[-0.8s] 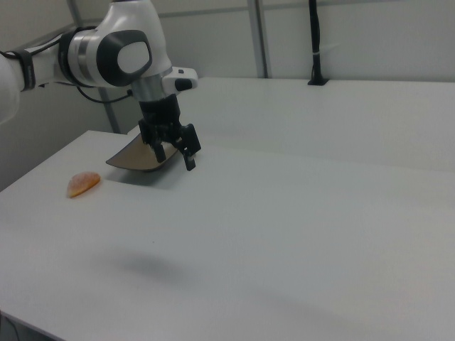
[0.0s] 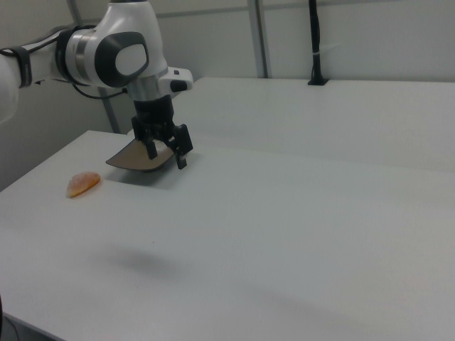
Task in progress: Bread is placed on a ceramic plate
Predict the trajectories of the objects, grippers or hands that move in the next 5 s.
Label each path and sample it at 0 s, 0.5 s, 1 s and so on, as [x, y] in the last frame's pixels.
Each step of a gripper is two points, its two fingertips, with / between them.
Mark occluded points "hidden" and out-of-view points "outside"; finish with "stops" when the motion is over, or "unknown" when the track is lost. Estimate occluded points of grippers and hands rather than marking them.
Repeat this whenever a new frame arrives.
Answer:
bread roll: [83, 184] [83, 184] [83, 184] [83, 184] [83, 184] [84, 184] [85, 183] [89, 174] [96, 156] [109, 142] [128, 134]
gripper: [182, 168]/[156, 159] [139, 153]/[116, 144] [107, 152]/[90, 139] [88, 163]/[69, 150] [90, 172]/[70, 162] [89, 181]/[69, 171] [86, 185]/[77, 181] [87, 176]/[81, 173] [86, 157]/[80, 154] [111, 142]/[106, 139] [128, 137]/[122, 133]

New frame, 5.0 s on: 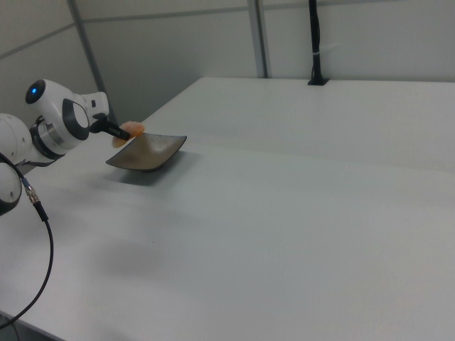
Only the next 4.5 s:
bread roll: [128, 134] [133, 144] [134, 151] [135, 156] stops
gripper: [128, 137]/[122, 133] [135, 147]/[124, 140] [137, 151]/[125, 144] [138, 152]/[122, 143] [137, 149]/[120, 140] [141, 139]/[124, 131] [125, 160]/[103, 159] [152, 146]/[125, 141] [179, 154]/[153, 146] [186, 157]/[160, 148]

